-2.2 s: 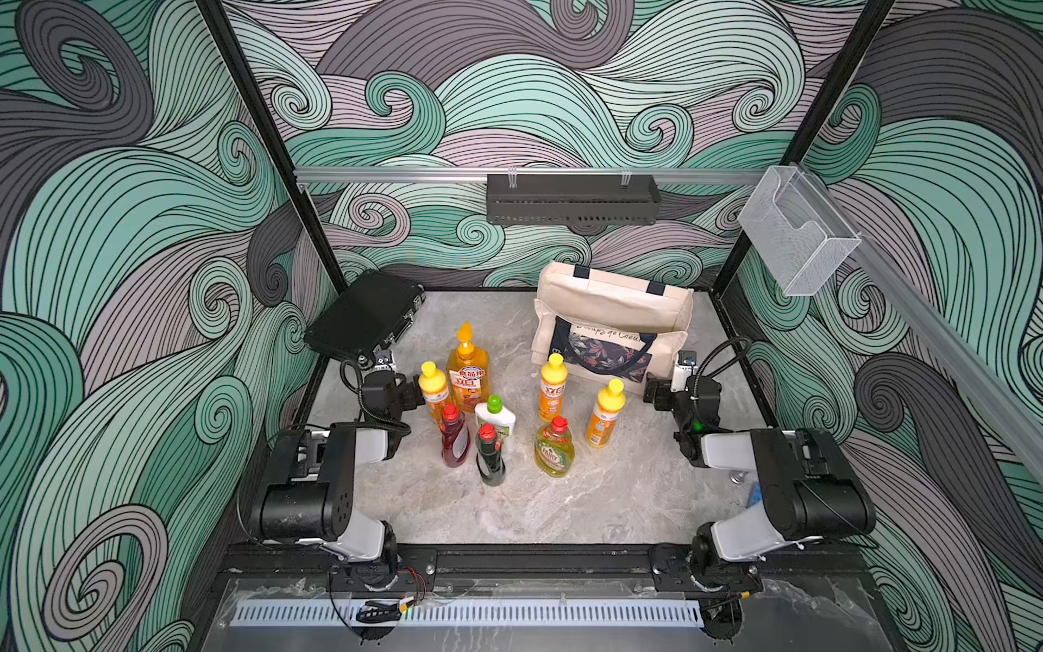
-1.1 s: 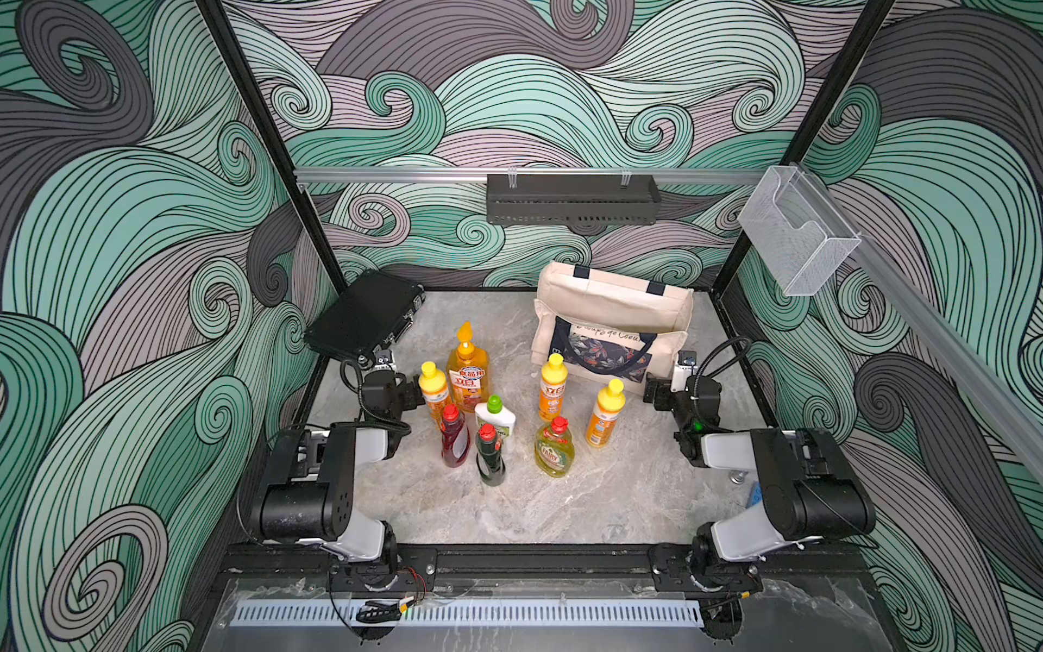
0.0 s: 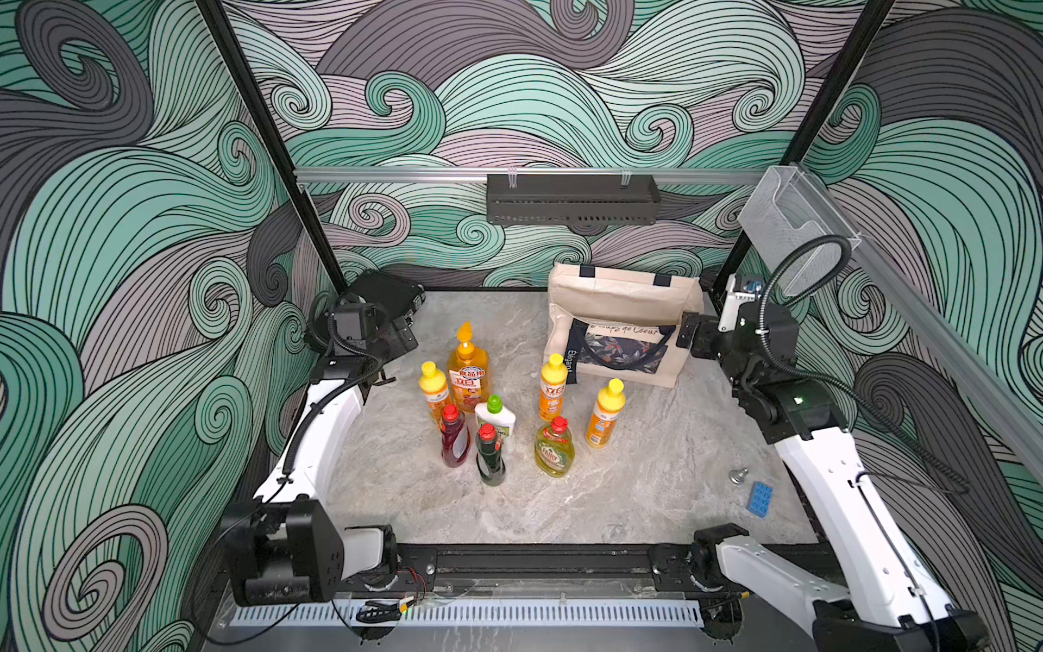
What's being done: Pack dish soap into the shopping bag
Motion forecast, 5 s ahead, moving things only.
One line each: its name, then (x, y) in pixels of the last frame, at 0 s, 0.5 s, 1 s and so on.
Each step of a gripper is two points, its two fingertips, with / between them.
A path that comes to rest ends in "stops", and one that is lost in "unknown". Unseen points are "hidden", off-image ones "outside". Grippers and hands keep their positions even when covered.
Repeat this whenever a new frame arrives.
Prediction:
robot's left gripper: (369, 350)/(407, 330) (402, 351)/(441, 336) (409, 348)/(449, 339) (408, 348)/(448, 339) (409, 349)/(448, 340) (409, 350)/(448, 341) (409, 350)/(448, 341) (409, 350)/(448, 341) (412, 350)/(451, 341) (419, 350)/(456, 341) (424, 352)/(460, 343)
robot's right gripper: (682, 315)/(734, 320) (576, 334)/(612, 310) (552, 330)/(577, 308) (560, 322)/(571, 312) (570, 319)/(570, 319) (574, 324)/(574, 323) (566, 324)/(566, 324) (564, 329)/(570, 323) (611, 342)/(638, 323) (628, 412)/(655, 392) (612, 418)/(638, 398)

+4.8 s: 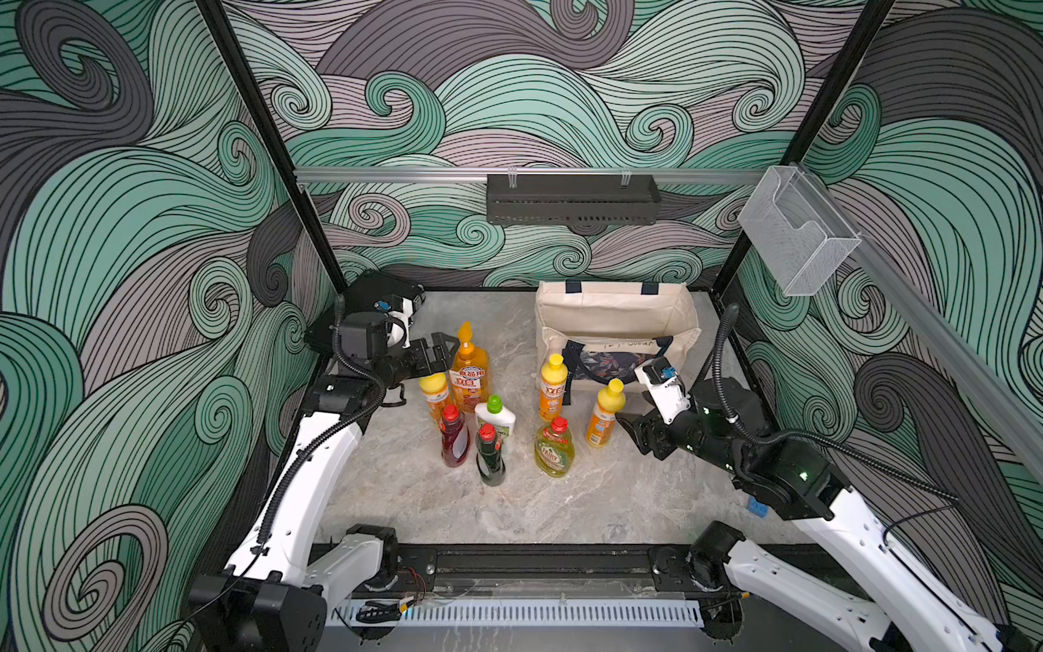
orange soap bottle with yellow cap: (605, 412) (605, 412) (605, 412) (605, 412) (605, 412) (605, 412) (605, 411) (621, 407) (624, 376) (618, 331) (619, 302)
robot's left gripper: (420, 350)/(457, 342) (428, 350)/(463, 341) (428, 349)/(463, 341) (428, 349)/(463, 341) (428, 349)/(463, 341) (428, 350)/(463, 341) (428, 351)/(463, 342) (426, 341)/(463, 334) (455, 310)/(493, 309) (495, 304)/(530, 303) (507, 305)/(540, 304)
robot's right gripper: (615, 416)/(642, 396) (606, 413)/(632, 395) (608, 399)/(634, 385) (603, 396)/(627, 383) (601, 394)/(622, 383) (604, 390)/(618, 383) (604, 387)/(614, 381) (616, 385)/(627, 380) (620, 355)/(632, 349) (616, 295)/(629, 289) (615, 269)/(628, 263)

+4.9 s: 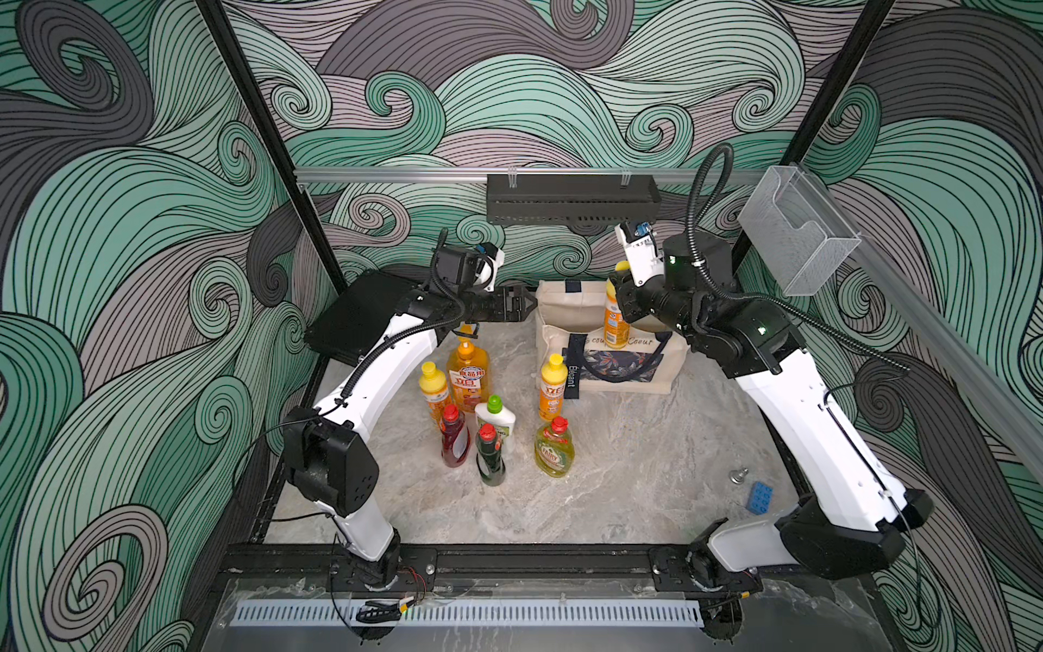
orange soap bottle with yellow cap: (618, 306) (623, 285) (635, 295) (645, 310) (651, 319) (656, 326) (659, 330) (659, 335) stops
robot's left gripper: (502, 305)/(536, 303) (516, 315)/(546, 315) (528, 322)/(551, 323) (533, 324)/(547, 325) (533, 327)/(545, 328) stops
robot's right gripper: (613, 275)/(626, 268) (619, 248)/(633, 242) (632, 265)/(645, 260) (643, 277)/(655, 274) (653, 285)/(665, 283) (660, 286)/(672, 285) (664, 292)/(676, 291) (667, 295)/(679, 295) (661, 301)/(672, 301) (658, 301)/(669, 300) (654, 295)/(674, 294)

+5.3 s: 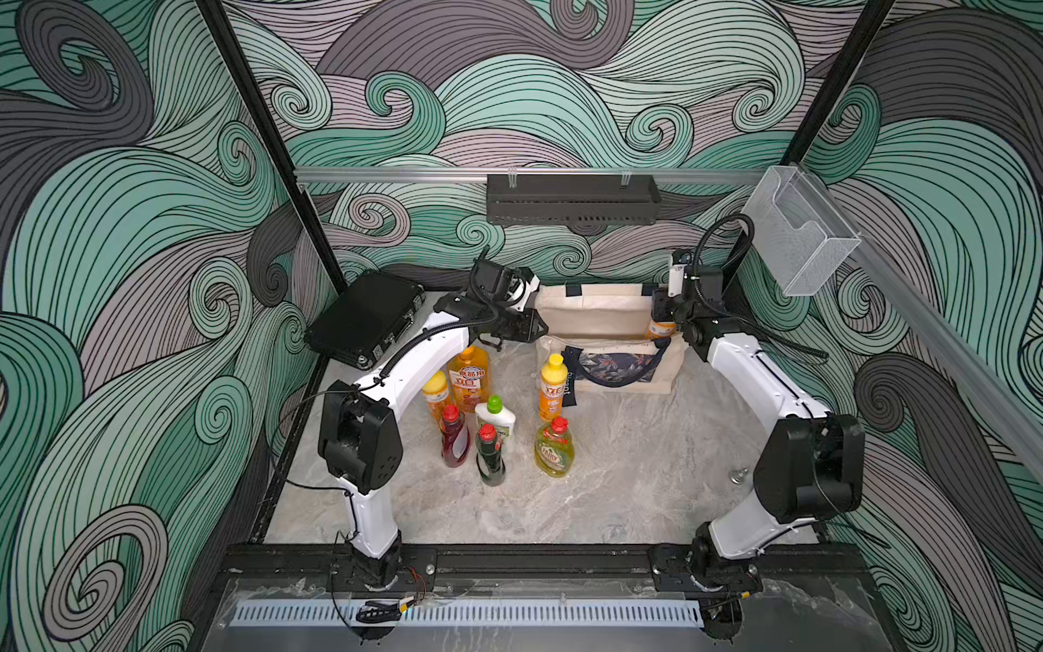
robot's left gripper: (539, 330)/(548, 331) (534, 328)/(546, 329) (520, 317)/(535, 319) (515, 317)/(532, 319) (515, 313)/(536, 315) (512, 311)/(533, 312) (512, 315)/(532, 316) stops
robot's right gripper: (654, 294)/(675, 293) (652, 281)/(681, 278) (627, 324)/(656, 313) (618, 370)/(642, 357) (597, 401)/(617, 386) (559, 399)/(578, 381) (553, 385)/(569, 369) (551, 376)/(568, 363) (546, 371)/(562, 359) stops

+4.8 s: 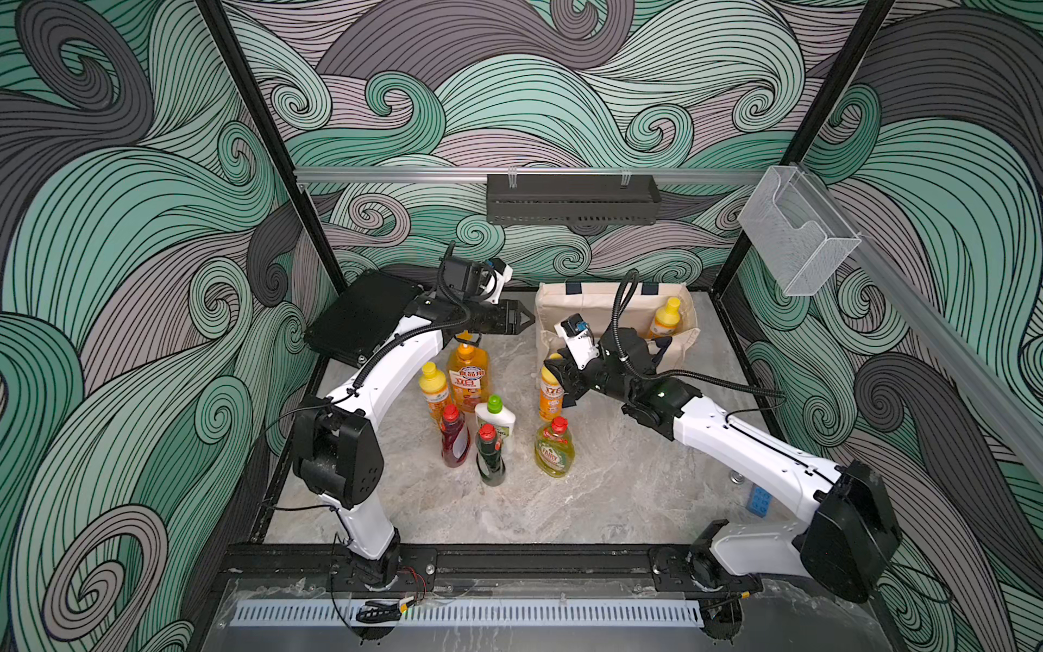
orange soap bottle with yellow cap: (552, 386) (551, 386) (549, 387) (554, 390) (569, 389) (579, 378) (590, 354) (590, 333) (601, 318) (617, 307) (630, 306)
robot's right gripper: (545, 364)/(558, 354) (545, 363)/(554, 356) (543, 365)/(552, 358) (546, 367)/(554, 359) (561, 369)/(570, 361) (570, 357)/(580, 348) (584, 329)/(596, 320) (584, 306)/(596, 298) (587, 286)/(600, 277) (610, 266)/(623, 259) (629, 262)/(643, 256)

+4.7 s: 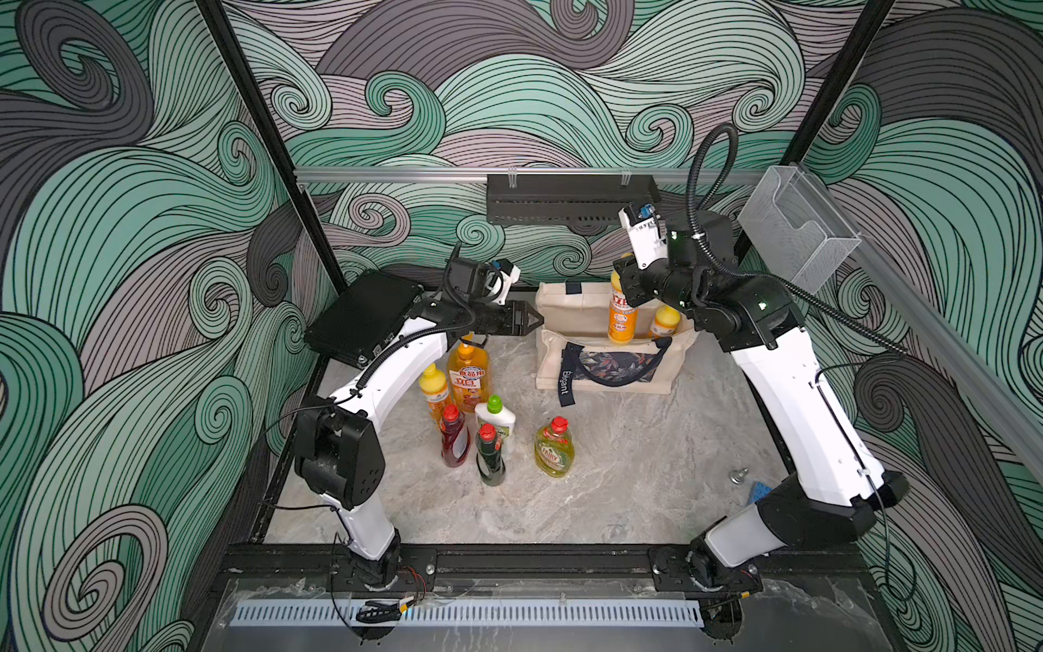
orange soap bottle with yellow cap: (623, 303) (633, 308) (644, 313) (651, 318) (655, 324) stops
robot's left gripper: (523, 321)/(543, 321) (527, 323)/(547, 323) (533, 322)/(553, 322) (537, 325)/(550, 325) stops
robot's right gripper: (618, 264)/(631, 257) (633, 264)/(646, 259) (648, 276)/(661, 273) (650, 280)/(664, 277) (659, 290)/(672, 288) (672, 297)/(685, 295) (676, 305)/(689, 304) (674, 314)/(686, 314) stops

